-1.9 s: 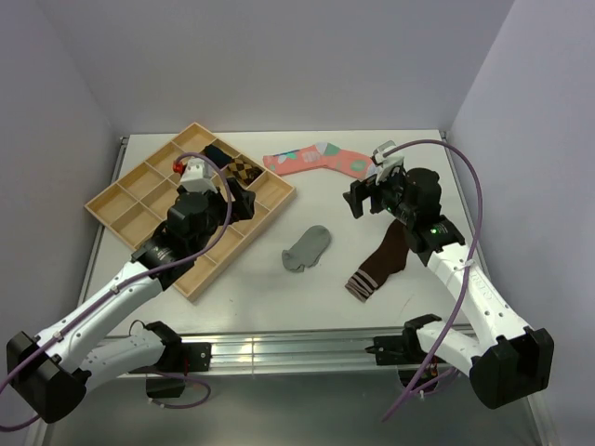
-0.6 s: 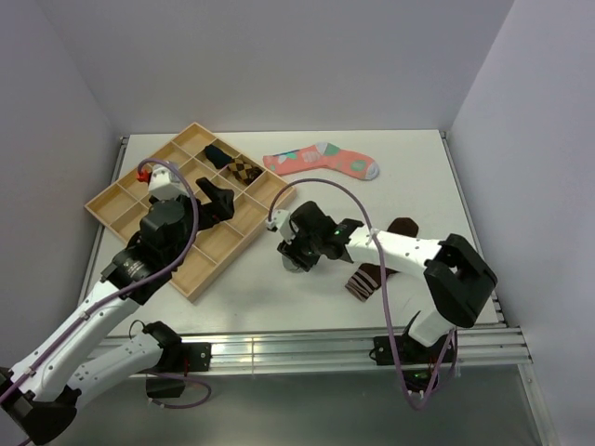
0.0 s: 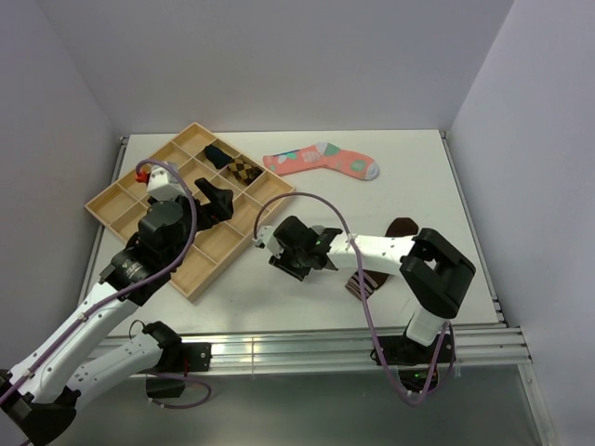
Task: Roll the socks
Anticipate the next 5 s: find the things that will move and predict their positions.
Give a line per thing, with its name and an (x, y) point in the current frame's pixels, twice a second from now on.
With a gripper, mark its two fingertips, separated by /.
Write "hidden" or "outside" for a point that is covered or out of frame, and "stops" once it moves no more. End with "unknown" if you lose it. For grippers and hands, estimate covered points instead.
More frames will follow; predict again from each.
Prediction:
robot's left gripper: (198, 200)/(229, 190) (202, 200)/(233, 190) (209, 203)/(239, 194) (215, 204)/(245, 196) (247, 217)/(255, 216) (285, 245)/(289, 246) (301, 259)/(309, 262) (307, 262)/(315, 266) stops
robot's right gripper: (291, 273)/(295, 265) (288, 272)/(292, 262) (288, 273)/(292, 264) (293, 270)/(294, 268) (307, 276)/(307, 276) (314, 276)/(314, 275) (314, 276)/(314, 275) (316, 273)/(316, 273) (316, 271)/(316, 271) (318, 267)/(318, 267) (317, 266)/(317, 266)

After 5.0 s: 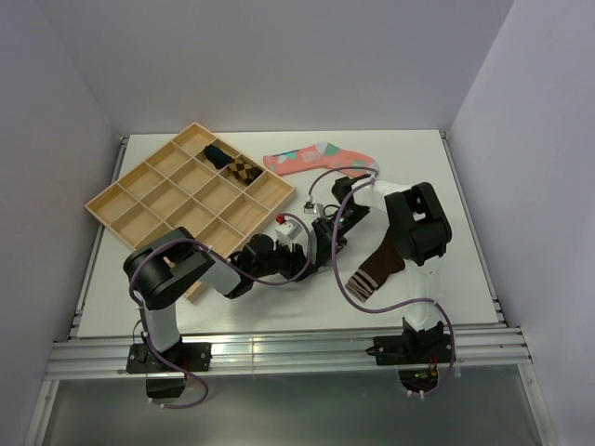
grey sock: (317, 252) (318, 251) (319, 251) (318, 257) (316, 261) (314, 262) (313, 262) (313, 262) (316, 270) (317, 269) (322, 268)
robot's left gripper: (311, 264)/(317, 268) (316, 266)/(316, 266) (319, 265)/(319, 265) (314, 276)/(314, 276) (310, 280)/(310, 280) (310, 281)/(310, 281) (310, 281)/(310, 281) (308, 282)/(310, 281) (302, 268)/(306, 266) (292, 263)/(295, 262) (303, 267)/(307, 268)
robot's right gripper: (317, 265)/(317, 265) (323, 262)/(323, 262) (328, 259)/(330, 258) (334, 240)/(339, 233) (327, 279)/(327, 269) (313, 288)/(311, 279) (314, 288)/(312, 278) (314, 282)/(314, 282) (318, 292)/(318, 292) (319, 284)/(319, 284) (323, 286)/(323, 286)

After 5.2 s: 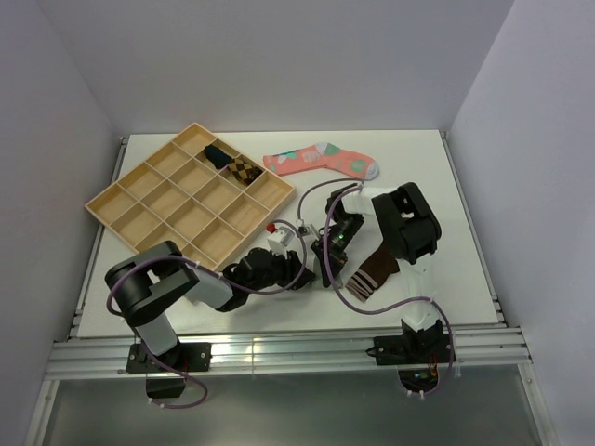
grey sock: (325, 269) (328, 269) (328, 269) (328, 269) (328, 267) (328, 265) (327, 264) (326, 264) (328, 263) (325, 267) (314, 273)
robot's left gripper: (308, 271)/(315, 274) (320, 269)/(327, 274) (318, 273)/(324, 278) (323, 277)/(326, 279) (328, 278)/(328, 278) (327, 277)/(327, 277) (323, 278)/(323, 278) (325, 280)/(325, 280) (328, 282)/(328, 282) (323, 288)/(323, 288) (307, 291)/(307, 291)
robot's right gripper: (325, 286)/(325, 285) (325, 285)/(325, 284) (327, 284)/(327, 283) (328, 283)/(328, 283) (328, 282)/(330, 280) (332, 259)/(333, 258) (320, 257)/(320, 256) (316, 256)/(320, 254) (323, 240)/(332, 237) (339, 224)/(344, 221) (340, 265)/(341, 257)

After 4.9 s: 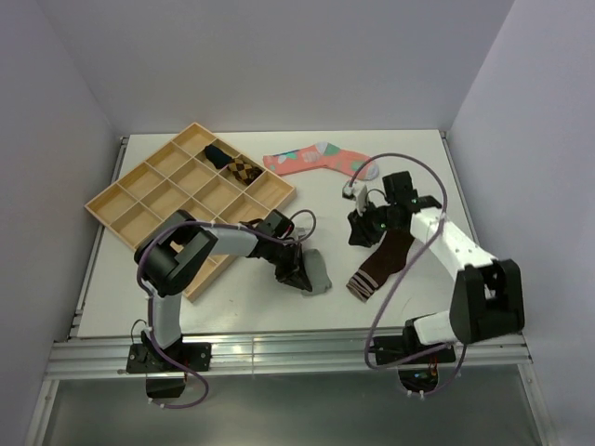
grey sock: (316, 272) (308, 275) (307, 274) (307, 274) (306, 276) (305, 280) (308, 290) (311, 289) (314, 286) (317, 284) (320, 284)
robot's left gripper: (311, 290)/(311, 290) (304, 292)/(304, 292) (304, 292)/(304, 292) (304, 292)/(304, 292) (303, 292)/(304, 292) (300, 291)/(303, 290) (295, 272)/(297, 271) (292, 281)/(296, 280) (303, 281)/(310, 285) (311, 287)/(316, 290) (319, 289)/(319, 289)
robot's right gripper: (349, 242)/(352, 237) (324, 285)/(324, 275) (314, 304)/(312, 295) (312, 299)/(310, 290) (309, 294)/(308, 290) (312, 295)/(312, 295) (317, 302)/(317, 302) (317, 294)/(317, 294) (317, 293)/(317, 293) (318, 293)/(318, 293) (321, 292)/(322, 291)

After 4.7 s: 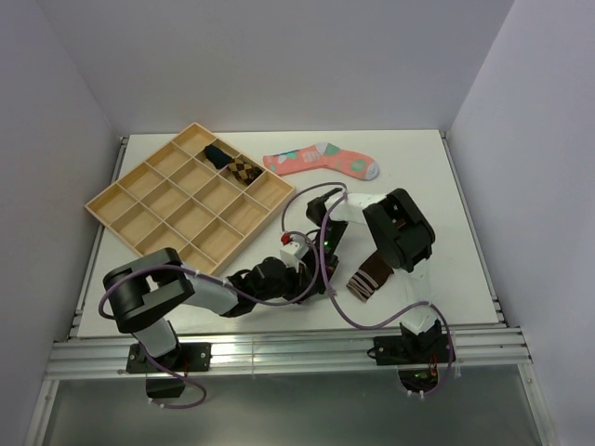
robot's left gripper: (317, 289)/(317, 289) (321, 289)/(321, 289) (318, 291)/(318, 291) (316, 291)/(316, 291) (317, 293)/(317, 293) (317, 293)/(317, 293) (310, 288)/(312, 287) (293, 286)/(295, 286) (297, 290)/(303, 291) (310, 280)/(319, 286) (309, 282)/(316, 288)
robot's right gripper: (320, 293)/(320, 293) (320, 283)/(323, 279) (340, 261)/(342, 256) (334, 290)/(334, 278) (325, 308)/(322, 297) (321, 299)/(320, 291) (319, 293)/(319, 291) stops

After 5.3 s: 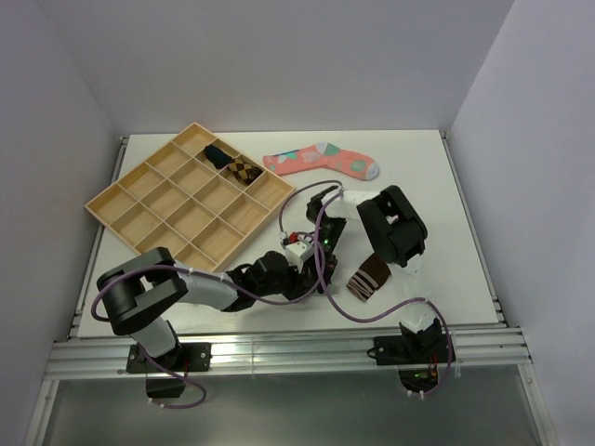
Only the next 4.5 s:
grey sock: (314, 282) (321, 282) (326, 283) (328, 287) (328, 292) (326, 292) (324, 293) stops
robot's left gripper: (313, 286)/(315, 288) (322, 287)/(322, 287) (323, 288)/(323, 288) (321, 293)/(321, 293) (319, 300)/(319, 300) (319, 300)/(319, 300) (318, 300)/(318, 300) (315, 300)/(315, 300) (312, 296)/(313, 295) (310, 283)/(315, 284)
robot's right gripper: (320, 292)/(321, 291) (327, 292)/(328, 289) (329, 272)/(331, 266) (343, 268)/(347, 255) (337, 288)/(337, 272) (335, 310)/(333, 295) (331, 307)/(329, 297) (328, 300)/(328, 297) stops

